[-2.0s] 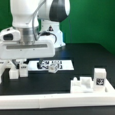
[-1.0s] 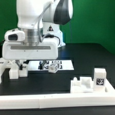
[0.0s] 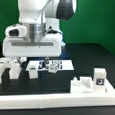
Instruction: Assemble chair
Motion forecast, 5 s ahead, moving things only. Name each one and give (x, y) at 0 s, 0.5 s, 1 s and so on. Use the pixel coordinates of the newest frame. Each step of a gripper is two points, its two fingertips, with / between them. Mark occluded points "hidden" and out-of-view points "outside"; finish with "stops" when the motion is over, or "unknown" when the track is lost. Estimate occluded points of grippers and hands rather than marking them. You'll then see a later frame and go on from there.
white chair leg with tags: (33, 72) (33, 72) (33, 72) (33, 72) (33, 72) (35, 69) (38, 65) (42, 61) (58, 51) (60, 56) (69, 59)
gripper: (24, 67)/(42, 67) (28, 66)/(45, 65) (28, 67)/(46, 65) (24, 69)/(41, 68) (24, 71)/(41, 70) (27, 72)/(38, 72) (31, 66)/(38, 66) (30, 61)/(39, 61) (53, 47)/(62, 47) (57, 55)/(67, 55) (64, 53)/(74, 53)

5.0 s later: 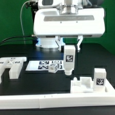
white chair leg with tags: (69, 59) (73, 67) (77, 75) (77, 76) (77, 77) (77, 78) (77, 78) (77, 78) (79, 78) (80, 79) (81, 80)
white chair leg with tags: (100, 81) (100, 81) (100, 81) (100, 80) (100, 80) (100, 80) (100, 80) (101, 79) (102, 79) (103, 81) (103, 81)
gripper: (64, 53)/(74, 53) (68, 61)/(79, 61) (73, 67)/(83, 68) (74, 70)/(83, 70) (73, 72)/(85, 72) (62, 71)/(84, 71) (66, 71)/(89, 70) (72, 71)/(82, 71) (78, 70)/(84, 72) (75, 70)/(86, 73) (67, 71)/(89, 73)

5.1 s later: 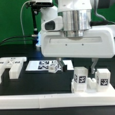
gripper: (67, 72)/(89, 72) (74, 74)/(87, 73) (77, 73)/(86, 75) (83, 73)/(87, 76) (74, 72)/(92, 77) (68, 74)/(91, 75) (73, 74)/(86, 75) (76, 74)/(83, 76) (79, 74)/(81, 77) (73, 74)/(91, 78) (69, 76)/(92, 77)

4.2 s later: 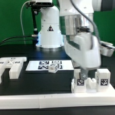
gripper: (78, 73)/(84, 78) (73, 74)/(93, 78) (68, 76)/(90, 76) (74, 76)/(84, 77) (78, 75)/(80, 78) (76, 74)/(82, 80) (70, 75)/(89, 80) (71, 77)/(91, 78) (76, 77)/(84, 79) (78, 75)/(80, 79) (77, 75)/(77, 80)

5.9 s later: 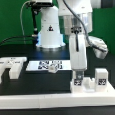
white chair leg with tags: (78, 81) (78, 81) (78, 81) (78, 81) (78, 81) (78, 81) (78, 81) (78, 81) (74, 76) (71, 67) (72, 64)
white chair seat: (88, 87) (88, 87) (88, 87) (88, 87) (88, 87) (88, 87) (88, 87) (88, 87) (85, 83) (82, 75) (84, 68)
white chair leg with tags: (102, 81) (102, 81) (102, 81) (102, 81) (102, 81) (102, 81) (102, 81) (102, 81) (98, 77) (94, 68) (96, 64)
gripper: (79, 69)/(81, 78) (81, 62)/(95, 67) (75, 62)/(96, 64) (70, 65)/(91, 64) (58, 71)/(80, 72) (64, 83)/(85, 83) (65, 90)/(85, 90) (70, 90)/(78, 90) (71, 90)/(72, 90) (66, 73)/(67, 73) (70, 69)/(71, 69)

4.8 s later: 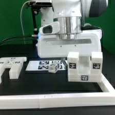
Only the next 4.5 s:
white chair leg with tags: (73, 64) (71, 63) (70, 69) (69, 75) (68, 83) (72, 84) (73, 87) (76, 87) (74, 86) (74, 86)
white chair seat: (85, 69) (83, 65) (81, 66) (79, 68) (79, 76) (82, 76) (83, 78) (86, 79) (84, 79) (84, 79)
white chair leg with tags: (96, 64) (95, 64) (94, 69) (92, 74) (91, 83) (95, 83) (95, 85) (98, 86) (95, 87) (95, 87)
gripper: (69, 70)/(70, 70) (67, 61)/(68, 61) (63, 61)/(64, 61) (63, 65)/(64, 65) (64, 73)/(65, 73) (67, 74)/(68, 74) (67, 75)/(68, 75) (69, 75)/(70, 75) (61, 75)/(79, 75) (56, 75)/(78, 75)

